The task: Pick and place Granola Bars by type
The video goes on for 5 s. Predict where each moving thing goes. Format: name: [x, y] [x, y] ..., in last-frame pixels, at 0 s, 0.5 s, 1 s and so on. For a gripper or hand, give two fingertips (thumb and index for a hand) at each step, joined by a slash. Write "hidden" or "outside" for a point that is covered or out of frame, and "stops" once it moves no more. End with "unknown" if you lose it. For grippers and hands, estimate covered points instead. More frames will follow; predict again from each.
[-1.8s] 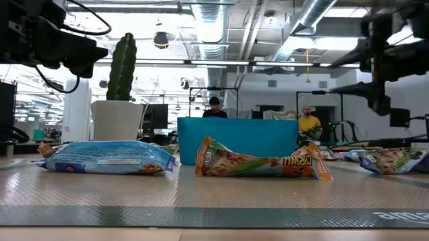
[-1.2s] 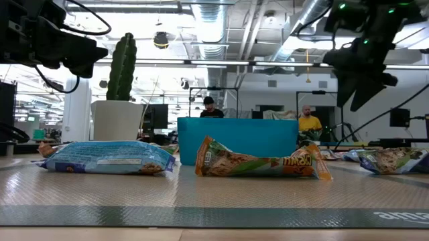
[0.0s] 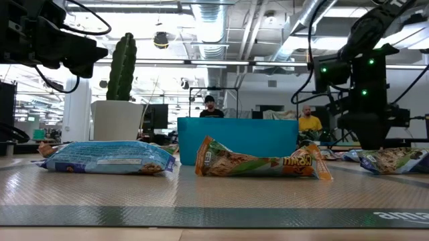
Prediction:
pale purple-trimmed granola bar: [344, 155] [350, 155] [341, 141] [300, 124] [251, 107] hidden hidden hidden hidden hidden hidden
robot's right gripper: [368, 156]/[376, 151] [369, 164]/[373, 161] [355, 150]/[358, 149] [289, 107]/[291, 107] [251, 104]/[251, 104] [238, 112]/[240, 112] [232, 100]/[236, 102] [265, 93]/[270, 95] [318, 108]/[328, 111] [345, 120]/[357, 124] [352, 131]/[367, 131]

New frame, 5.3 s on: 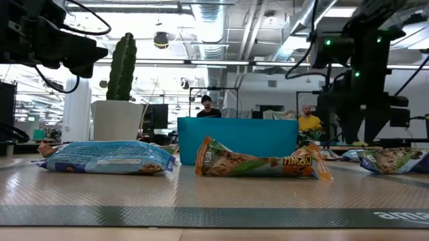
light blue granola bar: [361, 156] [361, 156] [362, 154] [338, 125] [297, 88] [261, 77] [243, 85] hidden hidden hidden hidden
human hand on the left: outside [310, 105]/[304, 112] [282, 110]/[273, 115] [238, 107]/[227, 115] [230, 81]/[225, 89] [239, 72]/[243, 78] [245, 83]/[251, 88] [255, 57]/[255, 62] [265, 32]/[260, 36] [258, 34]/[248, 37] [224, 76]/[212, 80]
human hand on the right: outside [383, 81]/[379, 94] [335, 93]/[326, 107] [295, 90]/[287, 101] [295, 71]/[289, 78] [294, 64]/[290, 72] [280, 75]/[279, 82] [266, 78]/[263, 86] [252, 82]/[246, 89] [249, 74]/[242, 81] [263, 49]/[256, 56]
robot's right gripper: [349, 145]/[367, 143] [351, 164]/[369, 163] [359, 163]/[365, 162] [333, 131]/[338, 132] [288, 84]/[290, 86] [252, 74]/[252, 74] [235, 99]/[234, 98] [245, 110]/[244, 108] [268, 95]/[270, 95] [325, 89]/[325, 95] [407, 109]/[393, 116]

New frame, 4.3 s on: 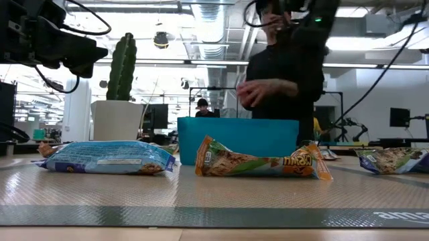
green and purple granola bar: [398, 161] [398, 161] [397, 161] [394, 159] [390, 157] [353, 140] [293, 111] [233, 83] hidden hidden hidden
human hand on the left: [271, 17]/[263, 20] [238, 59]/[226, 63] [214, 94]/[200, 100] [226, 104]/[217, 109] [239, 114]/[233, 119] [255, 119]/[252, 124] [274, 121]/[271, 126] [293, 123]/[290, 129] [294, 123]/[291, 130] [296, 123]/[293, 131] [298, 124]/[295, 133]
human hand on the right: [244, 84]/[237, 91] [258, 59]/[250, 66] [271, 46]/[264, 53] [283, 84]/[278, 92] [294, 122]/[293, 130] [321, 139]/[322, 148] [358, 144]/[361, 150] [394, 149]/[401, 153] outside outside outside
robot's right gripper: [299, 89]/[301, 91] [373, 99]/[367, 106] outside/[407, 122] [413, 157]/[387, 154] [422, 172]/[398, 171] [387, 146]/[381, 147] [283, 78]/[284, 80] [235, 90]/[235, 90] [233, 117]/[233, 117] [228, 106]/[233, 108] [200, 57]/[204, 66]

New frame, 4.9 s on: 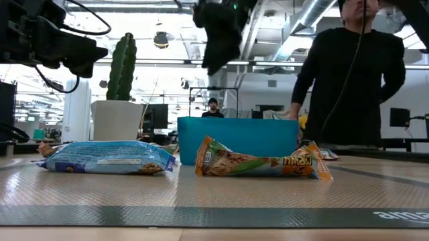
blue and purple granola bar: [107, 158] [107, 158] [107, 158] [107, 158] [105, 158] [101, 128] [148, 88] [197, 67] [221, 72] [228, 87] [234, 99]
human hand on the left: [297, 123]/[294, 133] [303, 128]/[300, 137] [308, 134]/[306, 141] [313, 139]/[310, 145] [320, 141]/[318, 148] [321, 141]/[318, 147] [344, 123]/[342, 136] [358, 104]/[363, 114] [363, 97]/[371, 104] [365, 98]/[372, 106] [371, 99]/[377, 107]
human hand on the right: outside outside outside [382, 107]/[380, 116] [388, 107]/[387, 116] [394, 110]/[391, 118] [376, 117]/[376, 129] [363, 106]/[356, 117] [360, 98]/[348, 107] [361, 100]/[350, 110] [368, 102]/[360, 112]
robot's right gripper: [204, 67]/[209, 74] [191, 7]/[188, 26] [144, 58]/[148, 74] [132, 141]/[141, 140] [141, 170]/[150, 166] [130, 133]/[133, 133] [157, 86]/[159, 87] [217, 68]/[218, 68] [233, 62]/[234, 62] [245, 84]/[246, 85] [246, 97]/[247, 98]

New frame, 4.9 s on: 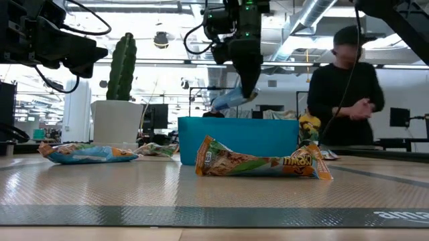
green and orange granola bar: [320, 154] [320, 154] [320, 154] [320, 154] [320, 154] [321, 154] [327, 155] [331, 155] [322, 142] [298, 112] [275, 81]
human hand on the left: [366, 99]/[372, 108] [390, 97]/[398, 106] outside outside outside outside outside outside outside outside outside
human hand on the right: [363, 102]/[351, 112] [390, 102]/[393, 111] outside outside [406, 147]/[408, 153] outside outside outside outside outside outside
robot's right gripper: [247, 97]/[247, 98] [246, 97]/[248, 99] [245, 73]/[248, 78] [312, 106]/[325, 107] [313, 131]/[328, 131] [305, 152]/[321, 151] [315, 150]/[330, 147] [322, 151]/[334, 149] [324, 160]/[336, 158] [314, 150]/[317, 150] [278, 90]/[279, 91]

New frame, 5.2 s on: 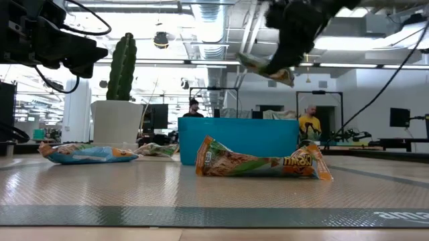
green and orange granola bar: [265, 69] [246, 79] [243, 107] hidden hidden hidden hidden hidden hidden hidden hidden
orange Chewy granola bar: [263, 163] [263, 163] [263, 163] [263, 163] [263, 163] [263, 164] [245, 124] [223, 75] [225, 72] [235, 98] hidden
robot's right gripper: [268, 74]/[268, 76] [254, 90]/[252, 91] [256, 104]/[251, 105] [257, 68]/[251, 75] [272, 68]/[260, 80] [269, 147]/[255, 148] [270, 176]/[259, 172] [245, 118]/[239, 120] [230, 74]/[229, 78] [237, 115]/[236, 116] [232, 79]/[230, 87]

